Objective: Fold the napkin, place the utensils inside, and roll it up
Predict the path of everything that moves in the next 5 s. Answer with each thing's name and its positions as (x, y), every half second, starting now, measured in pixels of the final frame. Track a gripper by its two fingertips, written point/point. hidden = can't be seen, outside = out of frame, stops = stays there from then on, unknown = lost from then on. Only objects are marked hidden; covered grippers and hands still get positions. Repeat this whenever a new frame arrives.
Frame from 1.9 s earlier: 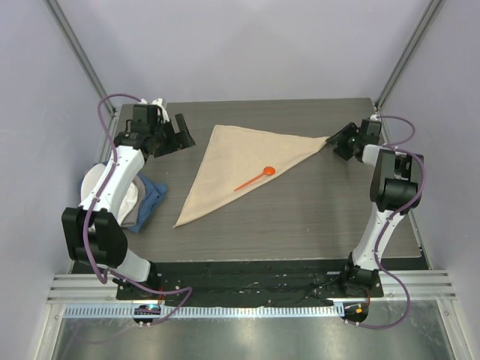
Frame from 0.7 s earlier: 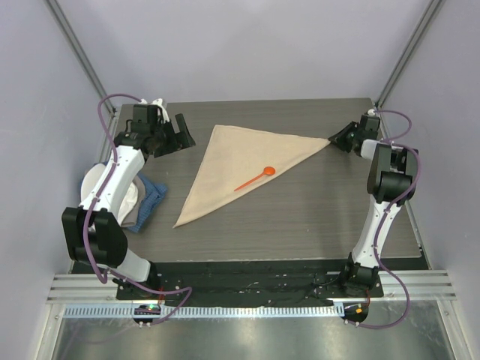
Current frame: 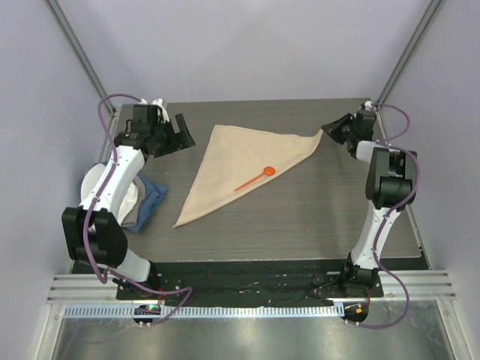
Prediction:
beige cloth napkin: (237, 163) (234, 164) (229, 166) stops
robot's left gripper: (173, 150)/(195, 143) (174, 150)/(195, 143) (175, 150)/(196, 143) (176, 149)/(197, 142) (177, 149)/(197, 141) (171, 182)/(191, 174) (166, 220)/(183, 210) (169, 232)/(181, 223) (172, 229)/(180, 223) (175, 225)/(176, 224) (179, 197)/(179, 197)
robot's right gripper: (322, 128)/(322, 128) (274, 140)/(274, 140) (244, 163)/(244, 163) (233, 176)/(233, 176) (227, 181)/(234, 183) (239, 151)/(247, 151) (263, 148)/(271, 149) stops

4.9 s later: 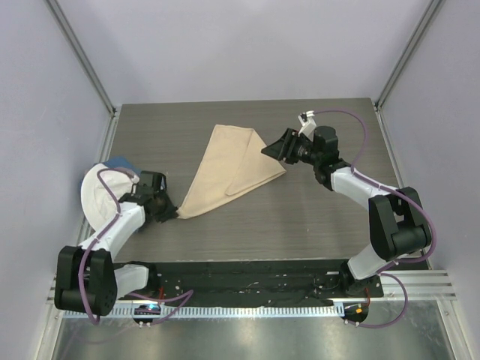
beige cloth napkin: (229, 168) (235, 164) (240, 160) stops
robot's left gripper: (176, 214)/(176, 214) (219, 162)/(220, 162) (253, 165)/(253, 165) (261, 166)/(261, 166) (264, 167)/(266, 167) (254, 159)/(275, 158) (201, 145)/(224, 139) (172, 157)/(197, 155) stops
robot's right gripper: (263, 150)/(270, 152) (265, 151)/(272, 153) (271, 154)/(278, 156) (271, 155)/(278, 157) (278, 160)/(285, 163) (288, 162)/(296, 166) (273, 160)/(281, 163) (263, 165)/(272, 169) (264, 166)/(273, 170) (264, 167)/(271, 170) (266, 166)/(267, 166)

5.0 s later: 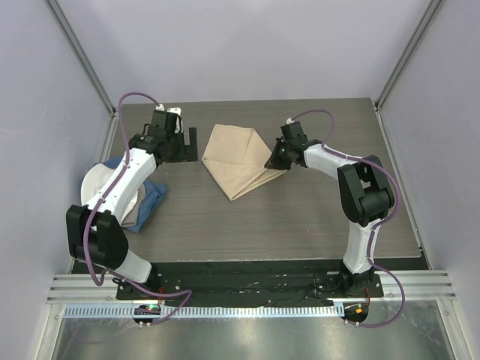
beige cloth napkin: (241, 160) (241, 160) (241, 160) (241, 160) (241, 160) (241, 160) (241, 160) (241, 160) (239, 165) (238, 172) (237, 171)
robot's left gripper: (170, 158)/(196, 157) (173, 160)/(199, 158) (175, 161)/(200, 158) (175, 162)/(200, 159) (175, 166)/(200, 162) (175, 173)/(200, 169) (176, 177)/(200, 172) (176, 177)/(200, 171) (177, 182)/(201, 177) (184, 197)/(205, 189) (197, 202)/(211, 194)
robot's right gripper: (266, 167)/(267, 167) (269, 168)/(269, 168) (270, 169)/(274, 170) (267, 158)/(281, 161) (268, 168)/(283, 167) (269, 169)/(283, 167) (270, 168)/(283, 165) (270, 168)/(279, 166) (271, 176)/(274, 176) (261, 196)/(264, 197) (260, 193)/(264, 195)

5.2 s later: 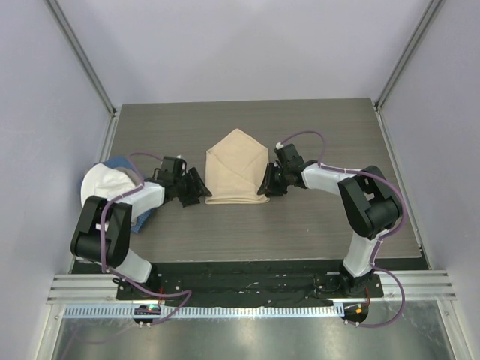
beige cloth napkin: (237, 171) (237, 171) (237, 171) (237, 169) (232, 172) (232, 172) (232, 172) (232, 172) (232, 171) (231, 170) (229, 178)
robot's left gripper: (200, 201)/(211, 194) (206, 199)/(211, 196) (211, 198)/(211, 198) (208, 188)/(208, 188) (199, 189)/(199, 189) (200, 189)/(200, 189) (200, 188)/(200, 188) (199, 188)/(199, 188) (198, 188)/(198, 188) (193, 193)/(201, 184) (171, 191)/(188, 179)
robot's right gripper: (259, 193)/(264, 194) (259, 193)/(264, 194) (258, 191)/(265, 193) (259, 169)/(276, 166) (220, 183)/(237, 169) (209, 195)/(223, 179) (203, 204)/(215, 186) (216, 196)/(225, 182) (232, 197)/(237, 190) (232, 192)/(233, 190) (228, 203)/(229, 201)

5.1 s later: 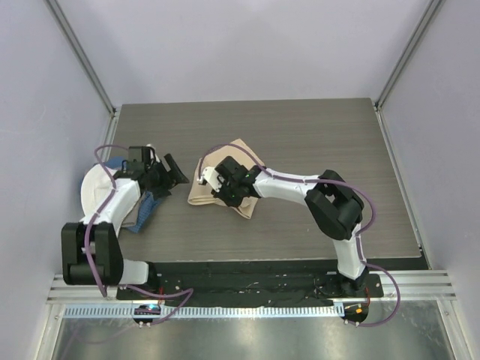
robot's left gripper: (171, 192)/(188, 180) (178, 203)/(197, 195) (189, 206)/(205, 200) (186, 195)/(202, 190) (191, 189)/(205, 186) (195, 186)/(206, 184) (199, 189)/(202, 189) (201, 191)/(201, 191) (200, 193)/(200, 193) stops
robot's right gripper: (228, 204)/(229, 202) (228, 206)/(229, 205) (229, 207)/(230, 206) (230, 208)/(231, 207) (231, 208)/(232, 208) (232, 209)/(233, 209) (232, 209)/(233, 209) (233, 207)/(235, 207) (238, 189)/(248, 183) (225, 219)/(231, 211) (242, 213)/(248, 207)

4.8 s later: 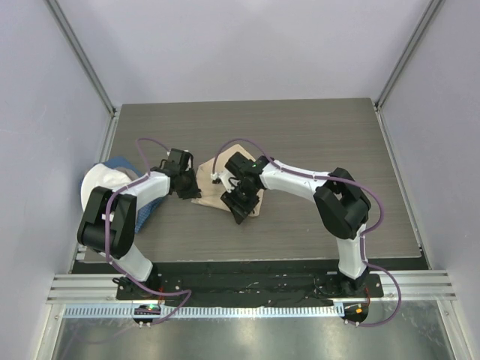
robot's left gripper: (199, 196)/(199, 195) (199, 196)/(199, 196) (199, 196)/(199, 196) (199, 196)/(199, 196) (199, 196)/(199, 196) (199, 196)/(199, 196) (191, 194)/(200, 191) (182, 201)/(197, 193) (187, 202)/(199, 196) (194, 201)/(198, 199) (197, 201)/(197, 200)
robot's right gripper: (239, 222)/(244, 215) (245, 206)/(251, 201) (246, 208)/(252, 203) (226, 202)/(235, 188) (219, 205)/(226, 190) (219, 208)/(224, 194) (221, 204)/(223, 199) (220, 211)/(222, 208) (220, 211)/(221, 209) (220, 211)/(221, 209) (220, 215)/(225, 202)

